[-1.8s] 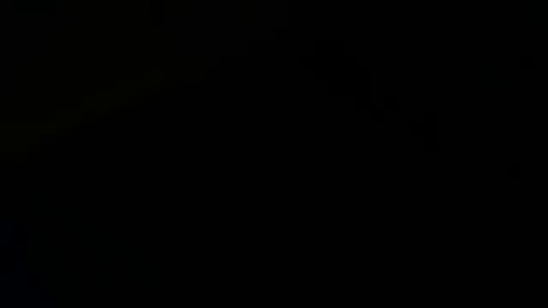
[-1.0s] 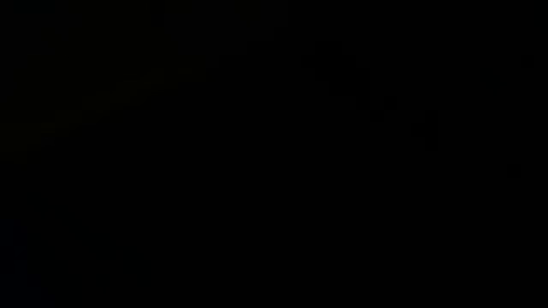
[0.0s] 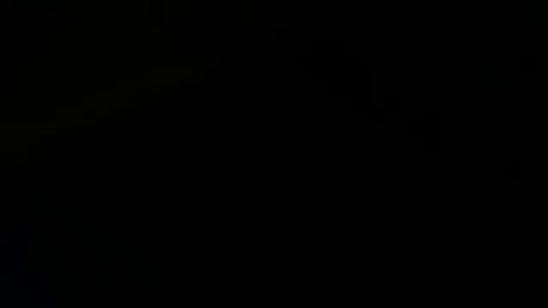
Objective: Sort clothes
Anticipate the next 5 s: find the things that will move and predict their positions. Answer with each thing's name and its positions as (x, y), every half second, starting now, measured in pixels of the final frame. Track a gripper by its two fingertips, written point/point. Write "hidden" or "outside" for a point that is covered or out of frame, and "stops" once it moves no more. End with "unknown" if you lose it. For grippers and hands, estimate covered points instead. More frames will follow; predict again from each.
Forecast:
beige garment: (240, 111) (240, 111) (240, 111) (240, 111) (240, 111) (240, 122) (240, 128) stops

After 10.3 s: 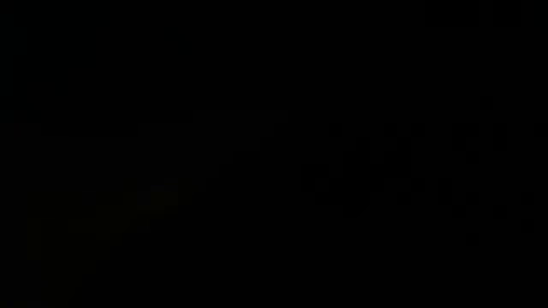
beige garment: (240, 128) (240, 128) (240, 128) (240, 128) (235, 128) (190, 121) (229, 87) (327, 66) (415, 61) hidden hidden
dark green hoodie: hidden hidden hidden hidden hidden (248, 154) (243, 153) (235, 151) (228, 150) (237, 155) (246, 159)
black garment: hidden hidden hidden hidden hidden hidden (488, 171) (491, 177) (496, 186) (502, 149) (507, 121)

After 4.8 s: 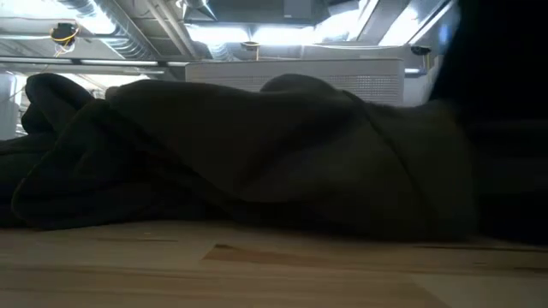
beige garment: hidden hidden hidden hidden hidden (519, 33) (444, 27) (411, 33) (343, 25) (313, 22) (281, 22)
dark green hoodie: (244, 158) (248, 159) (250, 160) (250, 160) (245, 159) (234, 157) (230, 157) (244, 154) (251, 147) stops
black garment: (505, 120) (510, 123) (512, 124) (512, 124) (493, 122) (444, 116) (456, 130) (462, 130) (473, 121) stops
left gripper: outside outside outside outside outside (231, 141)/(253, 141) (227, 160)/(253, 160) (240, 150)/(265, 150) outside outside outside

